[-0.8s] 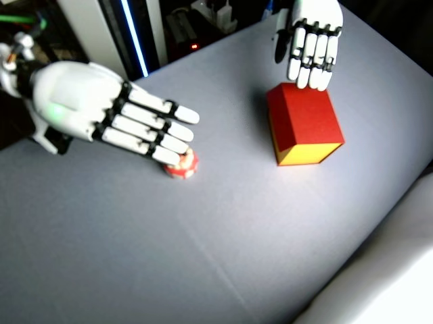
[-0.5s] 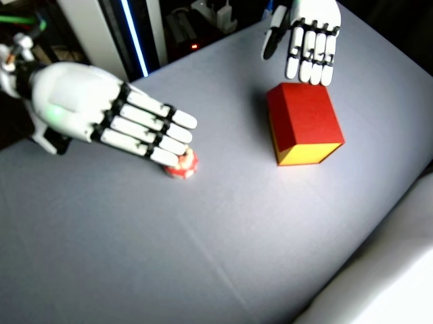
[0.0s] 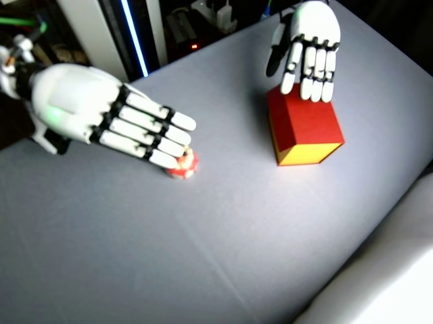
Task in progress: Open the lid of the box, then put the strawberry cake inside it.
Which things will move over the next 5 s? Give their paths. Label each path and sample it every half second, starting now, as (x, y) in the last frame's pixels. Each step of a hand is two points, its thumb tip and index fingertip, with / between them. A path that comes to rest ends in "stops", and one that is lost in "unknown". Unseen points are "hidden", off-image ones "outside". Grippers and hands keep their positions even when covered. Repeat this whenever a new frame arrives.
red and yellow lidded box: (304, 125) (304, 125) (306, 126) (306, 127) (312, 129) (314, 133) (327, 130) (321, 137) stops
left robot hand: (149, 101)/(194, 126) (149, 101)/(194, 126) (150, 102)/(193, 128) (151, 103)/(192, 128) (150, 104)/(191, 128) (150, 106)/(191, 131) (149, 107)/(189, 132) (150, 107)/(191, 132) (161, 129)/(200, 148) (178, 144)/(213, 158) (215, 136)/(243, 140)
right robot hand: (270, 74)/(285, 92) (267, 88)/(288, 108) (276, 93)/(288, 117) (273, 94)/(298, 116) (282, 90)/(316, 109) (306, 78)/(363, 94) (355, 74)/(428, 79) (373, 77)/(432, 78) (332, 63)/(374, 69) (298, 52)/(324, 61) (287, 50)/(307, 64)

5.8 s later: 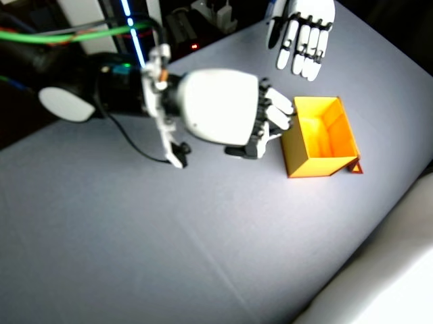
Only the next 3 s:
left robot hand: (275, 123)/(292, 111) (325, 118)/(340, 105) (334, 125)/(351, 114) (338, 135)/(358, 124) (340, 140)/(372, 116) (327, 135)/(362, 85) (293, 115)/(319, 62)
right robot hand: (271, 47)/(280, 67) (263, 53)/(273, 68) (257, 55)/(266, 75) (255, 58)/(264, 77) (254, 58)/(262, 77) (258, 54)/(270, 73) (275, 46)/(294, 59)

